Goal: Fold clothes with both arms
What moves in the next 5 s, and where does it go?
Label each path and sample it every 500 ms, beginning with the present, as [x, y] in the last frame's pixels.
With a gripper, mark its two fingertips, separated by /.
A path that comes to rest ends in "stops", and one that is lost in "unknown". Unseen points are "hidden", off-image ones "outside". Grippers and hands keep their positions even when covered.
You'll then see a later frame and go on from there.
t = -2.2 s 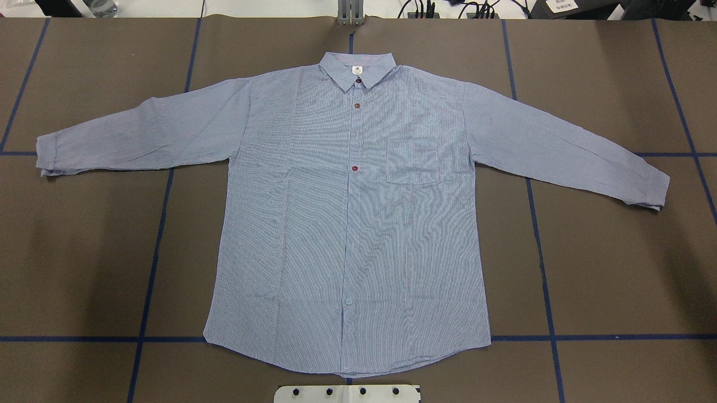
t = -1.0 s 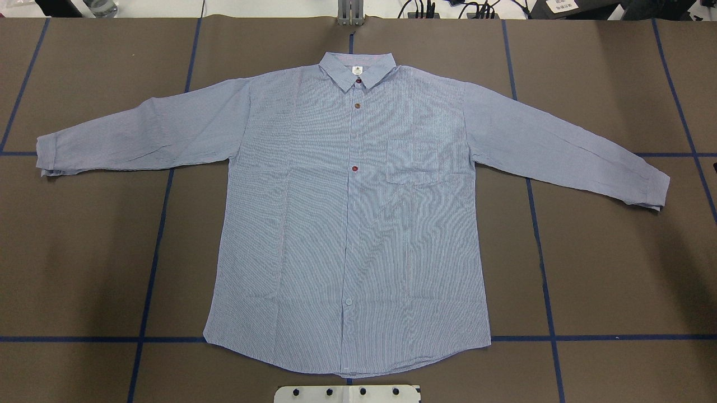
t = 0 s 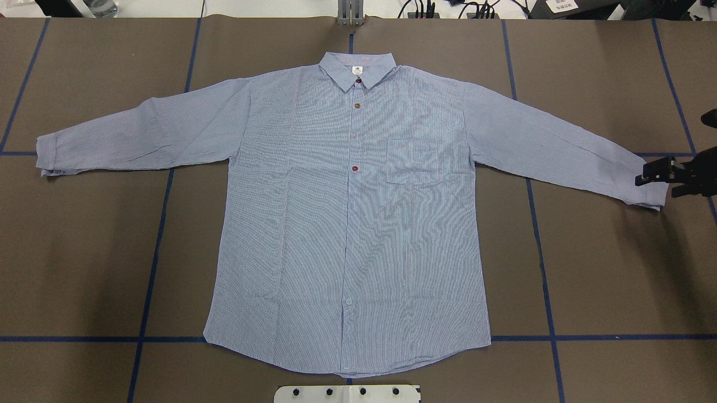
light blue striped shirt: [353, 201] [353, 201] [353, 201] [353, 201] [353, 201] [353, 201] [353, 201] [353, 201] [354, 202] [347, 203] [337, 204]
robot's right gripper: [637, 183]/[671, 193] [634, 186]/[666, 200] [636, 191]/[668, 205] [638, 193]/[668, 206] [641, 195]/[663, 206] [641, 195]/[663, 206] [640, 194]/[668, 208] [642, 196]/[666, 209] [649, 201]/[650, 201] [610, 178]/[611, 178] [482, 140]/[483, 140]

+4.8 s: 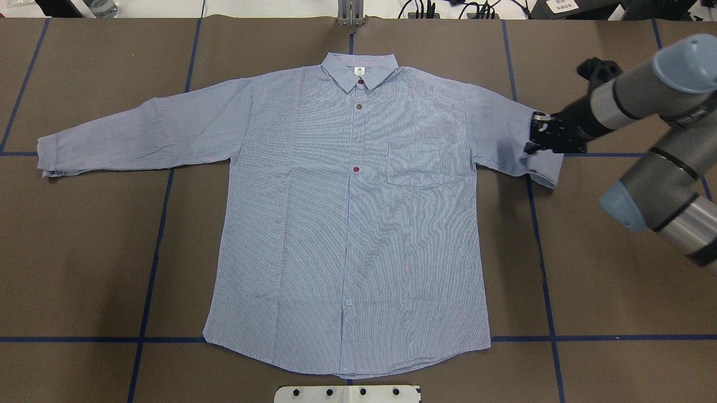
light blue striped shirt: [341, 204] [332, 205] [328, 207] stops
robot's left gripper: outside outside outside outside outside outside [16, 131]/[52, 128] [24, 146]/[53, 138] [25, 160]/[49, 153] [37, 171]/[57, 165] [39, 173]/[56, 169]
robot's right gripper: [529, 151]/[529, 151] [406, 125]/[406, 126] [342, 116]/[342, 117] [308, 125]/[309, 125] [295, 135]/[297, 136] [268, 124]/[300, 144] [283, 127]/[318, 153] [311, 136]/[345, 162] [320, 139]/[355, 165] stops

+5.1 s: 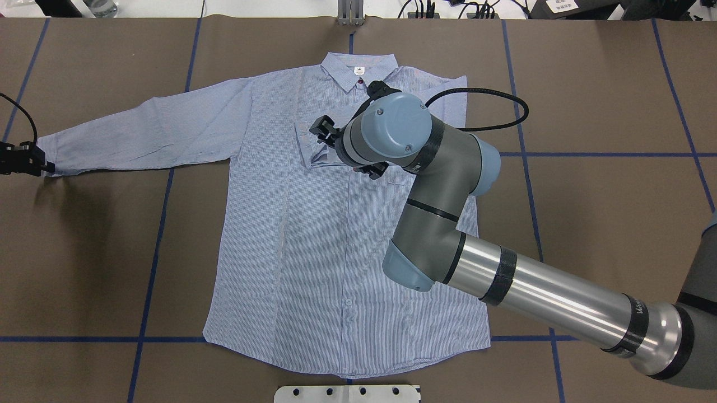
light blue striped shirt: [326, 208] [327, 208] [333, 209] [341, 213] [349, 218] stops
robot's left gripper: [40, 173]/[56, 169] [54, 166]/[54, 166] [98, 104]/[99, 104] [211, 81]/[212, 81] [342, 109]/[342, 109] [379, 126]/[380, 126] [404, 131]/[418, 129] [399, 129]/[436, 122] [332, 156]/[370, 150] [259, 177]/[293, 175] [215, 181]/[248, 177]
robot's right gripper: [322, 141]/[356, 167] [323, 140]/[357, 166] [353, 122]/[386, 150] [435, 101]/[469, 127] [523, 100]/[559, 125] [545, 105]/[581, 130] [549, 107]/[584, 132] [545, 108]/[581, 133] [490, 148]/[525, 176] [446, 243]/[480, 275] [457, 322]/[492, 353]

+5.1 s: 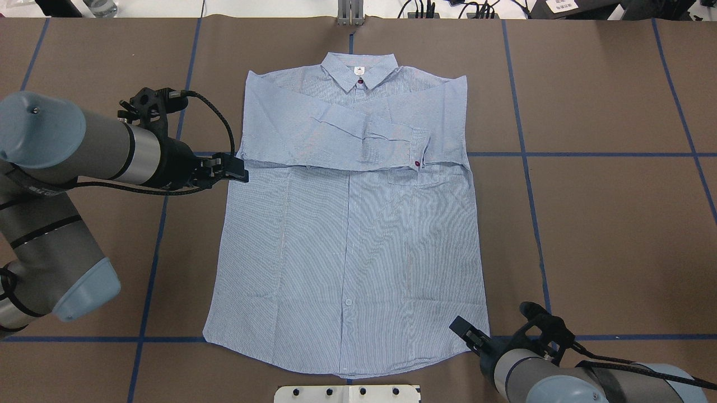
robot's left gripper: [213, 183]/[246, 178] [211, 185]/[245, 178] [211, 185]/[245, 178] [211, 184]/[245, 178] [211, 186]/[245, 179] [196, 230]/[234, 218] [200, 298]/[238, 283] [204, 326]/[234, 313] [195, 331]/[222, 318] [197, 338]/[223, 327] [206, 339]/[219, 333]
robot's right gripper: [459, 327]/[494, 357] [462, 330]/[495, 360] [467, 330]/[496, 356] [478, 336]/[493, 349] [483, 341]/[484, 342] stops

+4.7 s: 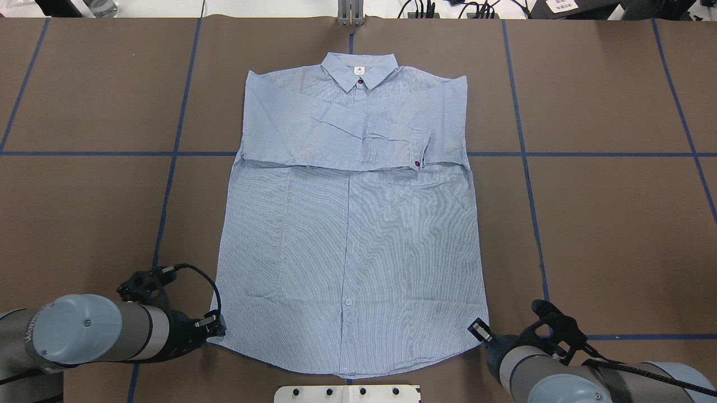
light blue striped shirt: [351, 221] [351, 221] [351, 226] [351, 228] [351, 221] [351, 192] [351, 163] [350, 153] [347, 147] [346, 141] [346, 138]
robot's left gripper: [200, 341]/[223, 330] [211, 336]/[211, 336] [205, 342]/[205, 342] [215, 353]/[216, 353] [220, 320]/[221, 320] [233, 231]/[234, 230] [218, 160]/[218, 160] [211, 135]/[211, 134] [217, 108]/[218, 107] [221, 87]/[222, 87] [229, 82]/[229, 82]
robot's right gripper: [484, 337]/[485, 337] [485, 336]/[485, 337] [484, 336]/[485, 337] [489, 335]/[490, 335] [486, 301]/[486, 302] [474, 246]/[474, 247] [481, 186]/[482, 186] [490, 142]/[490, 143] [481, 127]/[482, 128] [469, 111]/[469, 112] [462, 98]/[462, 99]

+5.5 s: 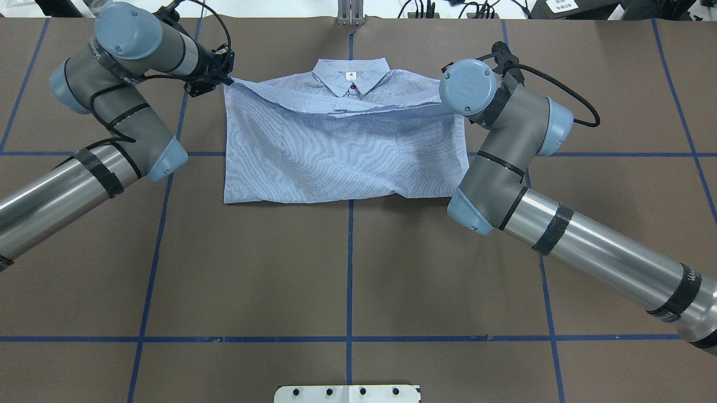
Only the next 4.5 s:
light blue striped shirt: [346, 137] [348, 137] [348, 137] [348, 137] [348, 137] [348, 137] [348, 137] [348, 137] [348, 137] [364, 154]
robot's left gripper: [230, 82]/[230, 81] [234, 87]/[235, 87] [234, 91]/[236, 89] [228, 87]/[240, 77] [216, 96]/[229, 85] [212, 97]/[225, 86] [206, 98]/[219, 88] stops
robot's right gripper: [461, 96]/[461, 96] [462, 95]/[463, 96] [465, 94]/[466, 96] [459, 81]/[469, 98] [465, 119]/[477, 140] [466, 165]/[478, 187] [463, 176]/[476, 198] [462, 182]/[475, 203] [467, 192]/[468, 194] [482, 208]/[482, 208]

